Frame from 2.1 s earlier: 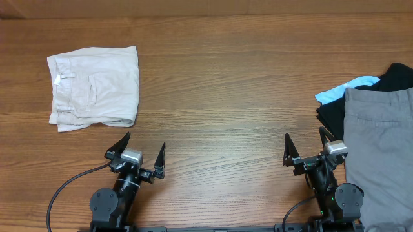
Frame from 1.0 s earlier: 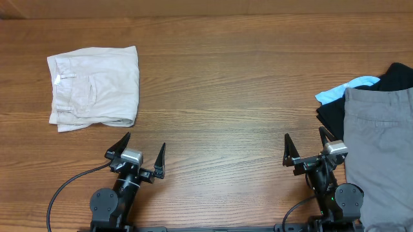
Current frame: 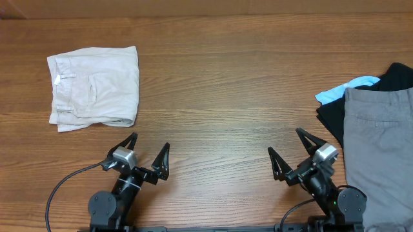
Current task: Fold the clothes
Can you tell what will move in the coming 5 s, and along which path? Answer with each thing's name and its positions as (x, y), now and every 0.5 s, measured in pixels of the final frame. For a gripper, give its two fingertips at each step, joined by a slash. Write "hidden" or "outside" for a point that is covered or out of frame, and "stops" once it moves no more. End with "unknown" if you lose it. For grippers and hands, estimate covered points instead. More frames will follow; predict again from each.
gray shorts: (383, 159) (383, 159) (383, 159) (383, 159) (383, 159) (383, 159) (381, 154) (380, 150) (366, 144) (325, 133) (315, 129)
robot's left gripper: (138, 133)/(168, 144) (132, 127)/(166, 140) (139, 107)/(172, 109) (143, 113)/(174, 113) (143, 112)/(174, 112) (143, 112)/(174, 112) (143, 112)/(174, 112) (143, 112)/(174, 112) (140, 117)/(172, 116) (122, 108)/(157, 108) (167, 102)/(173, 103)
robot's right gripper: (269, 149)/(296, 130) (283, 131)/(312, 120) (284, 85)/(313, 93) (341, 76)/(361, 96) (342, 92)/(359, 104) (346, 92)/(361, 102) (350, 99)/(357, 103) (368, 81)/(369, 81) (321, 56)/(321, 56) (218, 83)/(236, 79) (285, 73)/(304, 80)

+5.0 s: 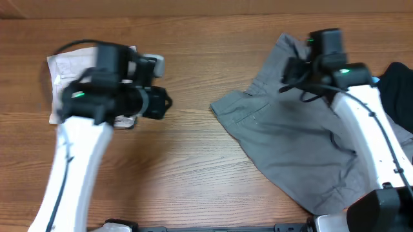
gray shorts: (315, 129) (315, 129) (297, 131) (241, 135) (211, 136) (210, 136) (215, 131) (218, 128) stops
robot's left gripper: (167, 102)/(173, 103) (204, 105)/(225, 113) (209, 118)/(209, 118) (132, 137)/(132, 137) (117, 140)/(127, 138) (115, 129)/(132, 126) (109, 120)/(131, 115) (112, 119)/(135, 114) (130, 113)/(152, 112) (144, 111)/(167, 114) (144, 110)/(167, 113)
robot's right gripper: (285, 73)/(304, 80) (300, 80)/(317, 90) (300, 84)/(317, 93) (302, 83)/(321, 92) (282, 135)/(296, 143) (262, 145)/(268, 148) (281, 93)/(281, 93) (308, 64)/(333, 81) (299, 119)/(313, 129) (289, 148)/(305, 159) (286, 165)/(290, 168)

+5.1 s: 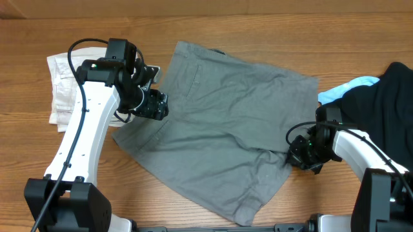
gray shorts: (218, 128) (230, 128) (230, 128) (231, 128) (220, 128) (201, 127) (203, 124) (209, 121) (217, 118) stops
robot's left gripper: (144, 109)/(167, 113) (141, 109)/(167, 113) (145, 106)/(165, 109) (180, 115)/(180, 115) (147, 114)/(147, 114) (147, 99)/(155, 97) (145, 98)/(155, 96) (148, 101)/(158, 98) (145, 116)/(158, 113) (125, 127)/(146, 124) (114, 142)/(138, 137)
robot's right gripper: (288, 162)/(289, 163) (310, 144)/(328, 161) (300, 122)/(316, 136) (295, 120)/(311, 134) (298, 109)/(312, 122) (269, 139)/(281, 146) (271, 147)/(273, 148) (294, 113)/(302, 119) (297, 138)/(309, 150) (293, 156)/(307, 169) (284, 181)/(285, 182)

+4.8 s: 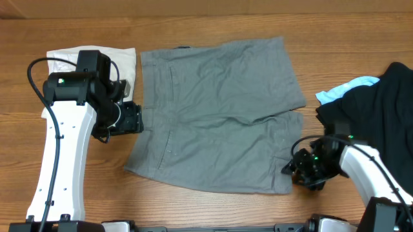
gray shorts: (217, 118) (219, 119) (219, 119) (219, 119) (219, 119) (219, 119) (221, 115) (223, 113) (224, 112) (226, 107) (228, 102)
robot's left gripper: (119, 133)/(142, 129) (115, 160)/(139, 154) (122, 174)/(144, 166) (137, 172)/(138, 172) (138, 171)/(139, 171) (137, 171)/(140, 169) (140, 170)/(141, 170) (137, 168)/(155, 161) (144, 175)/(144, 175) (144, 164)/(144, 164) (137, 140)/(137, 140)
robot's right gripper: (282, 172)/(291, 181) (289, 178)/(300, 190) (285, 170)/(299, 185) (286, 168)/(301, 186) (281, 193)/(290, 206) (278, 193)/(281, 198) (288, 185)/(289, 186) (289, 180)/(290, 181) (289, 179)/(290, 180) (306, 152)/(307, 153) (328, 98)/(328, 99)

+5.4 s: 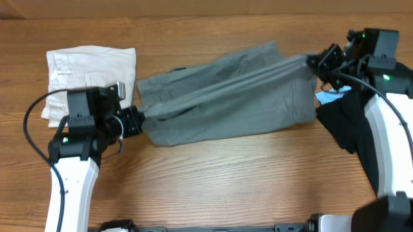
gray shorts: (230, 98) (222, 98) (218, 98) (218, 98) (218, 98) (225, 92) (225, 92) (223, 92) (222, 92) (223, 94) (226, 97)
robot's left gripper: (141, 115)/(141, 114) (133, 100)/(134, 100) (134, 94)/(135, 93) (135, 96)/(136, 96) (136, 96)/(137, 96) (135, 86)/(137, 85) (132, 89)/(142, 84) (134, 111)/(149, 104) (136, 111)/(150, 104) (139, 110)/(153, 103) (140, 107)/(155, 100)
robot's right gripper: (308, 57)/(308, 57) (295, 43)/(296, 44) (292, 44)/(297, 49) (259, 58)/(268, 64) (272, 59)/(272, 59) (286, 36)/(286, 36) (281, 37)/(296, 48) (291, 85)/(304, 97) (292, 94)/(307, 100) (299, 119)/(299, 119) (313, 129)/(313, 129)

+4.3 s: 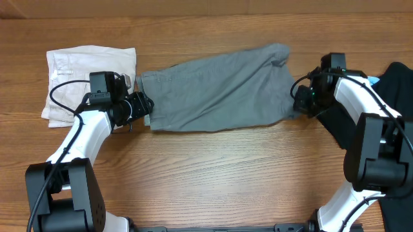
gray shorts: (221, 92) (225, 96) (228, 99) (234, 101) (236, 102) (239, 103) (241, 106) (242, 111) (243, 111) (241, 112) (236, 113)
robot's left gripper: (138, 111)/(152, 103) (140, 110)/(155, 103) (152, 98)/(165, 95) (151, 102)/(151, 102) (155, 86)/(158, 84) (201, 88)/(201, 88) (196, 91)/(196, 91) (165, 75)/(167, 74) (204, 114)/(206, 115) (194, 133)/(195, 133) (187, 125)/(194, 125)
robot's right gripper: (295, 109)/(295, 109) (313, 129)/(313, 129) (313, 128)/(313, 128) (321, 133)/(321, 133) (312, 118)/(322, 123) (279, 96)/(281, 97) (262, 129)/(263, 129) (271, 129)/(271, 129) (285, 99)/(285, 99) (296, 88)/(296, 88) (300, 84)/(301, 85)

